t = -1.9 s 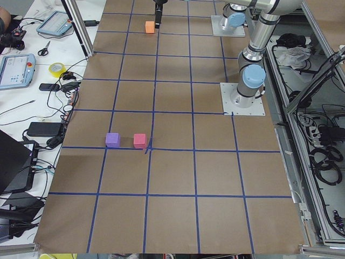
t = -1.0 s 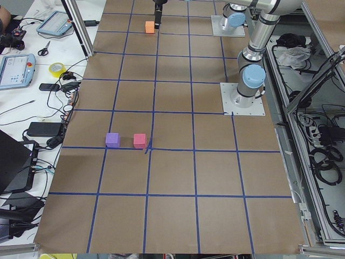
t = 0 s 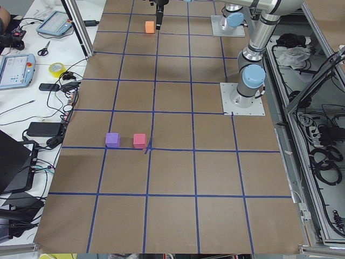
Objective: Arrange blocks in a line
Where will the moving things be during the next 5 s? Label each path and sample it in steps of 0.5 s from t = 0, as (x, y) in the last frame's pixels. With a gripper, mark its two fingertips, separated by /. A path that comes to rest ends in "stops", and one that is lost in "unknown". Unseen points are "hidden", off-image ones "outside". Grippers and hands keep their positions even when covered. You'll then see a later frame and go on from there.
orange block: (150, 27) (150, 27) (150, 27) (150, 27) (149, 27) (147, 32) (147, 43) (148, 55) stops
robot's left gripper: (158, 30)/(158, 20) (158, 31)/(159, 20) (158, 31)/(159, 20) (158, 30)/(159, 20) (158, 30)/(159, 20) (158, 30)/(158, 20) (157, 31)/(158, 21) (157, 31)/(158, 21) (157, 31)/(158, 21) (157, 33)/(158, 22) (150, 37)/(150, 26)
robot's right gripper: (153, 7)/outside (151, 21)/(151, 13) (150, 28)/(150, 21) (149, 32)/(150, 25) (149, 31)/(149, 27) (144, 35)/(145, 30) (144, 54)/(146, 49) (147, 60)/(149, 55) (148, 58)/(149, 53) (148, 59)/(149, 54) (146, 56)/(148, 47)

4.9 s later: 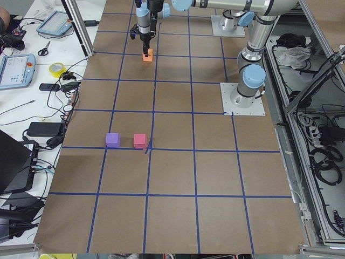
orange block: (148, 55) (148, 55) (148, 55) (148, 55) (148, 55) (148, 55) (148, 55) (140, 59) (133, 68) (127, 83) (123, 102)
robot's left gripper: (151, 36)/(152, 26) (145, 38)/(145, 27) (143, 44)/(143, 34) (145, 50)/(145, 41) (146, 56)/(147, 47) (147, 59)/(148, 51) (148, 60)/(148, 54) (142, 59)/(142, 54) (133, 73)/(132, 68) (127, 89)/(127, 83) (122, 107)/(123, 100)
robot's right gripper: (147, 57)/(148, 49) (147, 37)/(149, 29) (157, 8)/outside outside outside outside outside stops

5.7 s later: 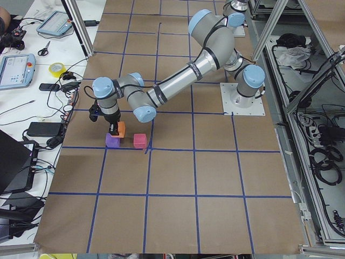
orange block: (118, 129) (122, 129) (124, 130) (125, 132) (125, 133) (126, 135) (127, 136) (127, 137) (127, 138) (127, 139) (127, 141)
robot's left gripper: (117, 135)/(118, 127) (123, 135)/(123, 127) (123, 136)/(124, 128) (124, 137)/(125, 129) (125, 138)/(126, 131) (125, 139)/(126, 132) (126, 141)/(127, 133) (126, 142)/(127, 134) (127, 144)/(128, 136) stops

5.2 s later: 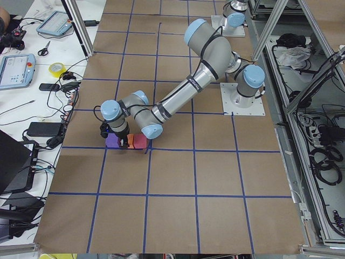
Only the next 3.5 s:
robot's left gripper: (128, 146)/(128, 138) (125, 148)/(126, 140) (125, 146)/(126, 138) (126, 146)/(126, 138) (125, 146)/(126, 132) (121, 121)/(124, 107) (133, 72)/(138, 60) (143, 34)/(145, 23)

